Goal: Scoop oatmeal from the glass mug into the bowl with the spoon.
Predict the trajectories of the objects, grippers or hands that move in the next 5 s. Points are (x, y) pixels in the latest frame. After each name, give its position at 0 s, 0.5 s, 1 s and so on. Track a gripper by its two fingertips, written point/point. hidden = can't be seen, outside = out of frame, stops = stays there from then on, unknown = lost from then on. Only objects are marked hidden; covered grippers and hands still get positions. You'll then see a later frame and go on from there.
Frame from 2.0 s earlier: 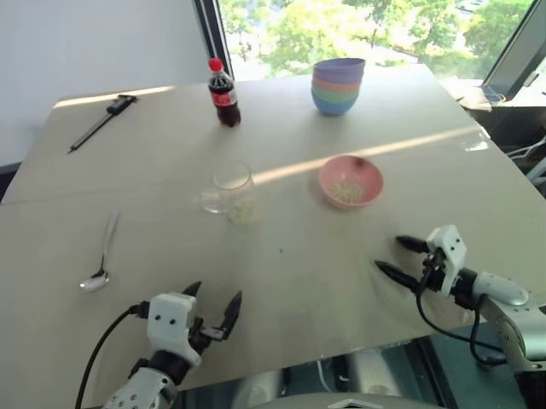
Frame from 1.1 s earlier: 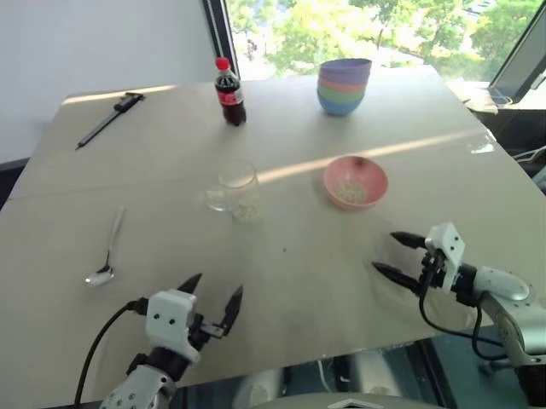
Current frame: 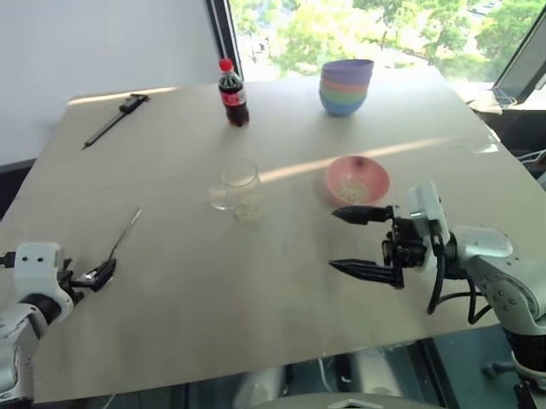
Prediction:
metal spoon: (113, 250) (116, 251) (126, 249) (181, 279) (249, 247) (264, 224) (263, 218) (260, 213) (260, 210) (262, 210) (267, 214)
left gripper: (71, 259)/(115, 259) (96, 251)/(131, 261) (118, 258)/(123, 260) (170, 293)/(175, 295) (239, 250)/(243, 252) (253, 223)/(257, 226) (249, 218)/(253, 221) (249, 213)/(254, 216) (250, 210)/(255, 213) (250, 211)/(259, 216) (249, 214)/(271, 232)
right gripper: (332, 213)/(328, 262) (328, 214)/(322, 262) (328, 212)/(321, 259) (327, 222)/(317, 256) (315, 223)/(297, 239) (303, 214)/(294, 218) (294, 193)/(290, 195) (288, 189)/(282, 192) (292, 191)/(288, 194) (294, 192)/(290, 194) (295, 195)/(292, 198)

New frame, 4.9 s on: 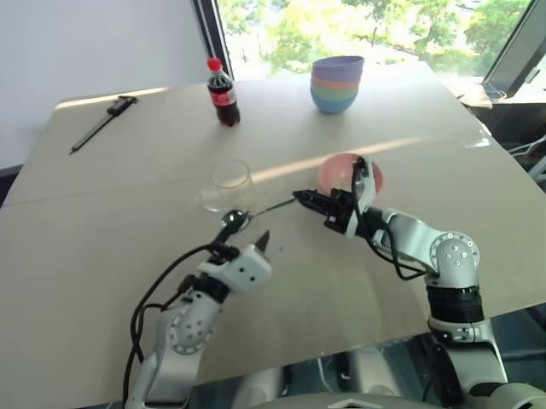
metal spoon: (266, 210) (272, 232) (274, 241) (275, 237) (280, 232) (285, 229) (311, 218) (319, 187) (322, 186) (323, 186) (322, 179)
left gripper: (246, 213)/(269, 230) (260, 217)/(278, 238) (275, 225)/(285, 237) (285, 227)/(288, 231) (285, 224)/(290, 229) (288, 224)/(300, 236) (241, 228)/(258, 241) (181, 225)/(203, 230) (197, 199)/(215, 206) (201, 186)/(211, 191) (206, 176)/(211, 180)
right gripper: (296, 191)/(293, 193) (293, 212)/(290, 215) (290, 219)/(287, 223) (288, 213)/(285, 217) (285, 205)/(282, 208) (294, 198)/(291, 201) (327, 184)/(322, 187) (342, 152)/(339, 154) (345, 149)/(341, 152) (346, 150)/(342, 153) (346, 144)/(342, 147)

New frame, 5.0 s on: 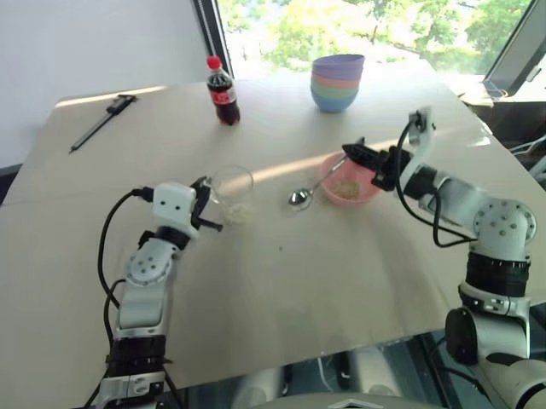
metal spoon: (322, 179) (293, 129) (289, 171) (307, 159) (324, 147) (330, 143) (332, 146) (334, 148) (341, 143) (327, 153) (314, 167)
glass mug: (232, 194) (268, 183) (279, 179) (290, 179) (301, 179) (305, 179) (305, 179) stops
left gripper: (206, 176)/(211, 180) (244, 161)/(248, 165) (257, 155)/(261, 159) (270, 153)/(274, 158) (284, 152)/(287, 156) (288, 151)/(292, 155) (286, 151)/(290, 155) (284, 151)/(288, 155) stops
right gripper: (346, 144)/(342, 147) (313, 83)/(309, 85) (293, 135)/(288, 140) (315, 122)/(310, 125) (337, 108)/(333, 111) (345, 103)/(341, 106) (350, 107)/(346, 109) (355, 110)/(351, 112) (365, 107)/(361, 109) (344, 115)/(340, 118) (324, 131)/(319, 134)

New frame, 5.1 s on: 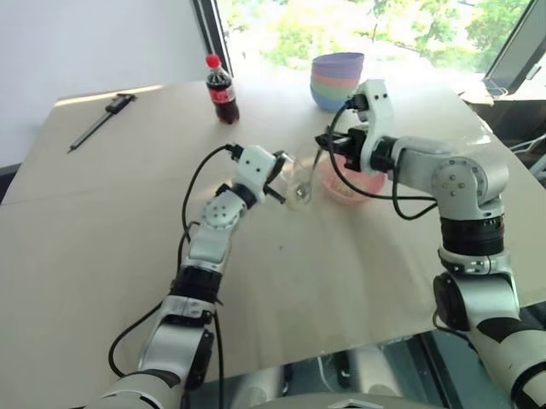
metal spoon: (312, 170) (320, 161) (329, 152) (339, 142) (345, 134) (350, 133) (361, 132) (362, 137) (363, 141) (328, 122) (308, 154)
glass mug: (300, 178) (301, 178) (301, 178) (302, 178) (305, 179) (303, 180) (300, 183) (295, 187) (292, 190) stops
left gripper: (282, 152)/(286, 156) (281, 151)/(285, 156) (280, 151)/(284, 155) (280, 151)/(284, 156) (283, 157)/(287, 161) (281, 158)/(285, 162) (277, 161)/(281, 165) (271, 166)/(276, 170) (267, 170)/(271, 175) stops
right gripper: (320, 135)/(315, 138) (333, 125)/(328, 129) (346, 116)/(342, 120) (363, 107)/(359, 109) (373, 99)/(369, 103) (383, 102)/(378, 105) (388, 102)/(383, 106) (376, 106)/(371, 110) (367, 107)/(362, 112) (354, 72)/(349, 76) (322, 111)/(317, 113)

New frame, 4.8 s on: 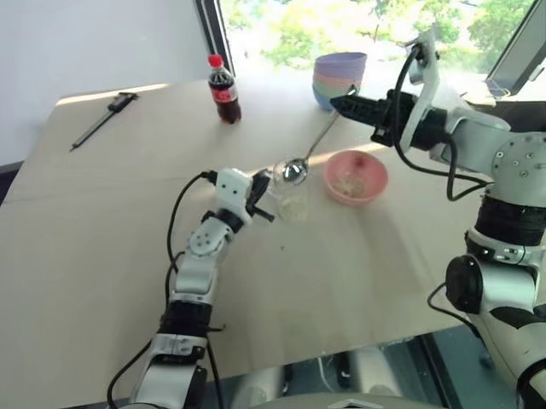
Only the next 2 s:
metal spoon: (315, 143) (297, 171) (297, 178) (296, 185) (295, 187)
left gripper: (266, 170)/(270, 175) (264, 170)/(268, 176) (257, 178)/(266, 185) (249, 185)/(264, 195) (231, 200)/(249, 210)
right gripper: (334, 98)/(329, 101) (304, 130)/(299, 133) (320, 127)/(307, 134) (336, 125)/(315, 136) (355, 138)/(331, 152)

